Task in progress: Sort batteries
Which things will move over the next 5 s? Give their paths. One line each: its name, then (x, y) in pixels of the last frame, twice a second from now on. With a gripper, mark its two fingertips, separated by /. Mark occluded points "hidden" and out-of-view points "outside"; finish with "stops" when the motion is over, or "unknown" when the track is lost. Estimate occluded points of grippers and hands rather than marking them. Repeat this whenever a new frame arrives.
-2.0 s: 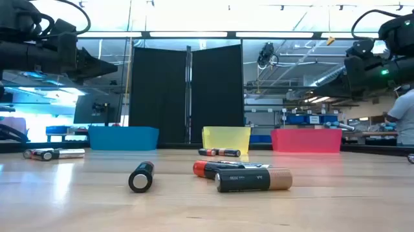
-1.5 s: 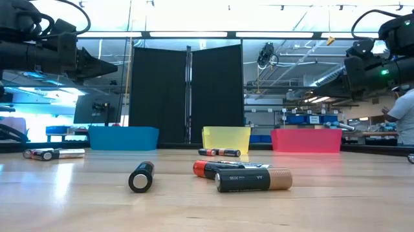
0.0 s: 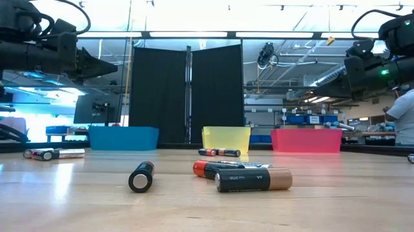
black and copper AA battery: (254, 180) (254, 180) (254, 180) (254, 180) (254, 180) (254, 180) (254, 180) (254, 180) (247, 176) (232, 171) (212, 166)
black and red battery: (219, 171) (219, 171) (219, 171) (219, 171) (219, 171) (219, 171) (219, 171) (219, 171) (215, 168) (227, 162) (238, 157)
silver battery: (245, 168) (245, 168) (245, 168) (245, 168) (245, 168) (245, 168) (245, 168) (245, 168) (243, 166) (248, 160) (256, 157)
robot's right gripper: (313, 93)/(313, 94) (311, 79)/(311, 79) (311, 58)/(311, 59) (301, 57)/(301, 58) (286, 63)/(285, 63) (285, 55)/(280, 61) (309, 57)/(287, 74) (289, 134)/(267, 137) (290, 193)/(267, 183) (273, 174)/(255, 165) (242, 161)/(230, 154)

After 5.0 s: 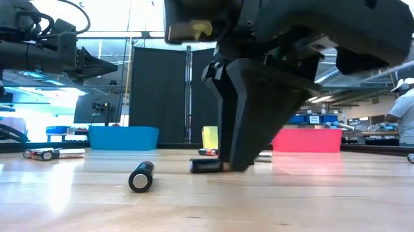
black and copper AA battery: (212, 166) (211, 164) (209, 162) (208, 150) (210, 95) (238, 51) (263, 75) (286, 115) hidden hidden hidden
black and red battery: (238, 157) (242, 156) (245, 155) stops
silver battery: (256, 157) (259, 155) (262, 153) (264, 151) (267, 150) stops
robot's right gripper: (242, 161)/(230, 154) (202, 152)/(198, 148) (205, 168)/(201, 163) (203, 167)/(201, 166) (198, 95)/(197, 96) (238, 40)/(239, 41) (267, 89)/(269, 89) (284, 124)/(287, 124) (286, 139)/(288, 139) (290, 141)/(294, 141) (289, 140)/(296, 139)

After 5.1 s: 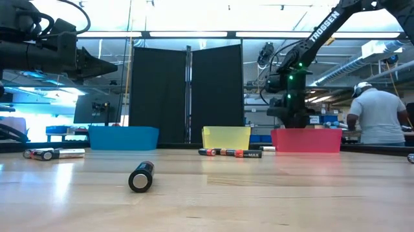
silver battery: (268, 149) (268, 149) (268, 149) (268, 149) (268, 149) (269, 149) (259, 125) (246, 95) (213, 81) (191, 62) (183, 37)
robot's left gripper: (117, 69)/(117, 69) (117, 69)/(117, 69) (117, 69)/(117, 69) (117, 69)/(117, 68) (117, 69)/(117, 68) (117, 69)/(117, 69) (117, 69)/(117, 69) (117, 69)/(117, 68) (117, 69)/(117, 68) (117, 53)/(117, 52) (140, 45)/(138, 38)
robot's right gripper: (289, 137)/(296, 137) (255, 107)/(255, 107) (257, 130)/(258, 130) (259, 143)/(262, 143) (261, 147)/(264, 147) (265, 151)/(266, 151) (256, 136)/(257, 136) (243, 93)/(244, 93) (213, 81)/(214, 82) (185, 43)/(186, 45) (182, 28)/(182, 31)

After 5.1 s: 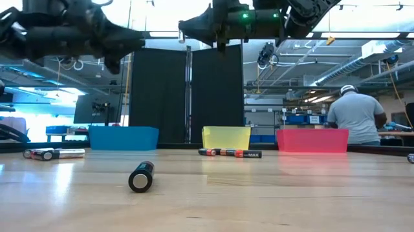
silver battery: (181, 32) (179, 24) (178, 20) (169, 32) (155, 56) (141, 79) hidden hidden hidden hidden hidden
robot's left gripper: (147, 41)/(145, 34) (179, 35)/(177, 28) (185, 30)/(182, 22) (187, 23)/(186, 19) (180, 34)/(179, 31) (139, 81)/(140, 81) (129, 122)/(130, 122) (125, 143)/(127, 143) (124, 142)/(128, 143) (131, 109)/(134, 109) (117, 86)/(114, 81)
robot's right gripper: (181, 25)/(182, 28) (179, 17)/(180, 20) (178, 13)/(178, 16) (177, 11)/(178, 15) outside/(191, 6) (218, 46)/(218, 46) (224, 56)/(224, 57) (225, 59)/(225, 59) (225, 60)/(225, 60) (226, 61)/(226, 61) (223, 50)/(224, 51)

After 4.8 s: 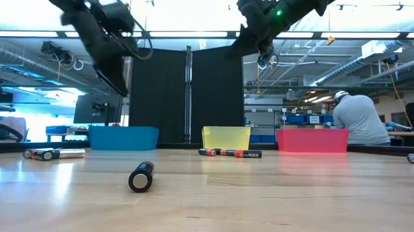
black and red battery: (41, 155) (41, 155) (41, 155) (41, 155) (41, 155) (41, 155) (41, 155) (35, 156) (29, 157) (24, 158) (19, 157)
robot's left gripper: (124, 95)/(124, 93) (92, 80)/(81, 73) (50, 107)/(29, 102) (41, 131)/(39, 131) (53, 144)/(34, 146) (52, 150)/(29, 154) (53, 155)/(31, 158) (36, 163)/(27, 165) (42, 150)/(31, 150) (45, 151)/(26, 151) (31, 165)/(11, 167)
robot's right gripper: (225, 57)/(225, 57) (224, 41)/(224, 42) (223, 37)/(223, 38) (231, 46)/(231, 47) stops

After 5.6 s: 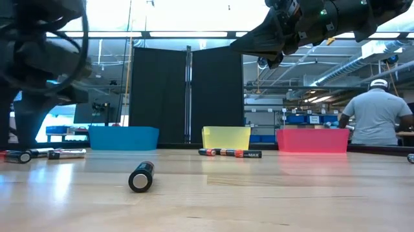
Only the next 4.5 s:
black and red battery: (14, 157) (10, 157) (17, 150) (79, 113) (177, 87) (211, 112) (207, 128) hidden hidden hidden
yellow plastic bin: (226, 140) (226, 140) (226, 140) (226, 140) (226, 140) (225, 140) (220, 140) stops
robot's left gripper: (23, 149)/outside (22, 162)/outside (4, 163)/outside (98, 109)/(95, 108) (186, 84)/(186, 83) (214, 118)/(214, 117) (209, 125)/(210, 125) (209, 129)/(210, 129) (208, 136)/(208, 137) (209, 136)/(209, 136)
robot's right gripper: (232, 48)/(232, 48) (232, 47)/(232, 48) (232, 47)/(232, 48) (232, 48)/(232, 48) (237, 68)/(237, 68) (240, 85)/(240, 85) (239, 92)/(239, 92) stops

